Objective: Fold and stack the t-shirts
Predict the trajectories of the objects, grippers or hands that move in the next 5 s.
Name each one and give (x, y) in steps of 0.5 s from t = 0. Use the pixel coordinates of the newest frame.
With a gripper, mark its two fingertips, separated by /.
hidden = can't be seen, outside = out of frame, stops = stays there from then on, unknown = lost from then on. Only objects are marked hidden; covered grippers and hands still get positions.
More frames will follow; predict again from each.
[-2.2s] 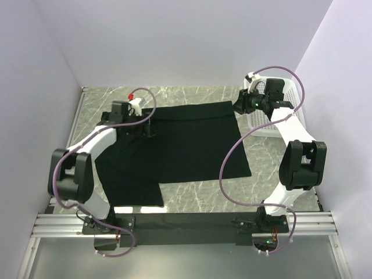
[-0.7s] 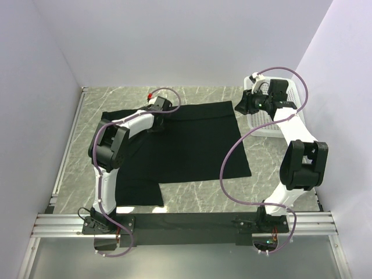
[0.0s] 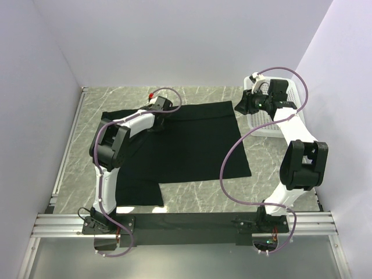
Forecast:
robot's left gripper: (154, 130)/(154, 130) (153, 125)/(157, 125) (154, 128)/(158, 128) (155, 128)/(155, 128) (154, 128)/(154, 128) (156, 131)/(156, 131) (157, 138)/(157, 138) (149, 138)/(160, 139) (125, 149)/(134, 142) (128, 157)/(132, 149) (128, 157)/(132, 151)

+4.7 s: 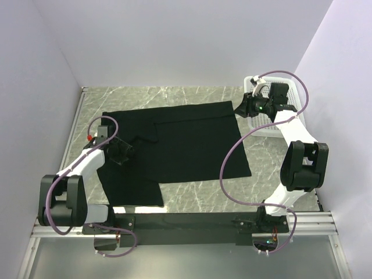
robot's left gripper: (128, 158)/(132, 150) (128, 158)/(132, 152) (130, 155)/(131, 153) (129, 152)/(129, 152) (125, 153)/(125, 153) (122, 153)/(122, 153) (121, 155)/(121, 155) (113, 159)/(120, 147) (100, 139)/(108, 128) (99, 114)/(103, 110) (104, 111)/(108, 107)
robot's right gripper: (235, 111)/(239, 109) (235, 111)/(239, 109) (235, 111)/(239, 109) (235, 111)/(239, 109) (235, 111)/(239, 109) (235, 110)/(240, 109) (235, 110)/(240, 109) (235, 111)/(240, 110) (233, 118)/(237, 116) stops

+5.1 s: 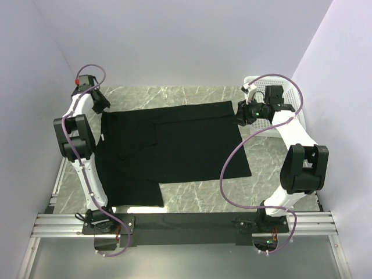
robot's left gripper: (105, 111)/(109, 107) (104, 115)/(108, 113) (106, 115)/(106, 115) (103, 119)/(103, 119) (101, 108)/(101, 108) (105, 102)/(105, 102) (100, 112)/(102, 108) (92, 116)/(95, 111) (99, 120)/(101, 118) (101, 119)/(101, 119) (98, 107)/(100, 106)

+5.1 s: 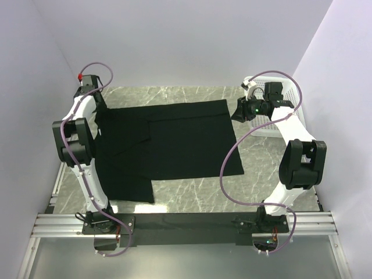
robot's left gripper: (95, 111)/(101, 109) (87, 105)/(95, 99) (98, 112)/(103, 107) (99, 110)/(102, 107) (99, 108)/(99, 108) (94, 106)/(94, 106) (86, 102)/(89, 98) (94, 111)/(98, 106) (94, 108)/(98, 103) (94, 106)/(96, 102) (97, 108)/(97, 108)
robot's right gripper: (231, 118)/(235, 115) (231, 118)/(235, 115) (231, 118)/(235, 115) (231, 118)/(235, 115) (229, 118)/(234, 115) (229, 117)/(233, 115) (229, 117)/(233, 115) (227, 115)/(231, 112) (223, 107)/(228, 104) (223, 115)/(228, 112) (223, 115)/(227, 112)

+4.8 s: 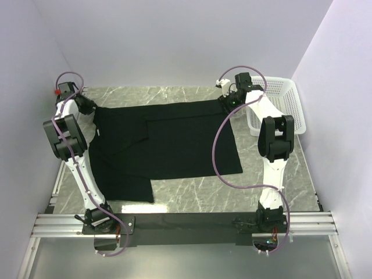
robot's left gripper: (96, 109)/(97, 106) (95, 111)/(95, 111) (90, 110)/(92, 105) (91, 109)/(94, 105) (90, 132)/(93, 129) (88, 126)/(92, 122) (90, 124)/(93, 121) (90, 122)/(90, 122) (85, 120)/(89, 118) (89, 120)/(93, 117) (93, 120)/(93, 120)
robot's right gripper: (223, 115)/(227, 112) (223, 115)/(228, 112) (223, 117)/(227, 114) (223, 120)/(228, 116) (222, 126)/(226, 123) stops

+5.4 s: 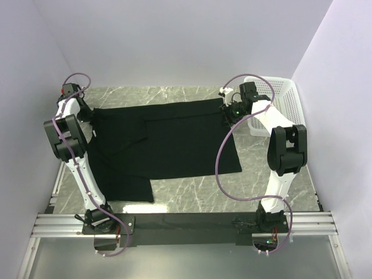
robot's left gripper: (91, 120)/(91, 120) (86, 115)/(86, 114) (77, 114)/(88, 111) (70, 155)/(78, 140) (88, 177)/(94, 162) (94, 186)/(98, 178) (99, 179)/(99, 179) (100, 169)/(100, 169) (104, 167)/(104, 167) stops
robot's right gripper: (222, 126)/(226, 123) (222, 126)/(226, 122) (222, 125)/(226, 122) (235, 144)/(235, 134) (229, 164)/(227, 153) (227, 159)/(226, 149) (227, 160)/(227, 149) (231, 165)/(228, 155) (238, 174)/(235, 165) (233, 169)/(232, 166) (234, 150)/(234, 150)

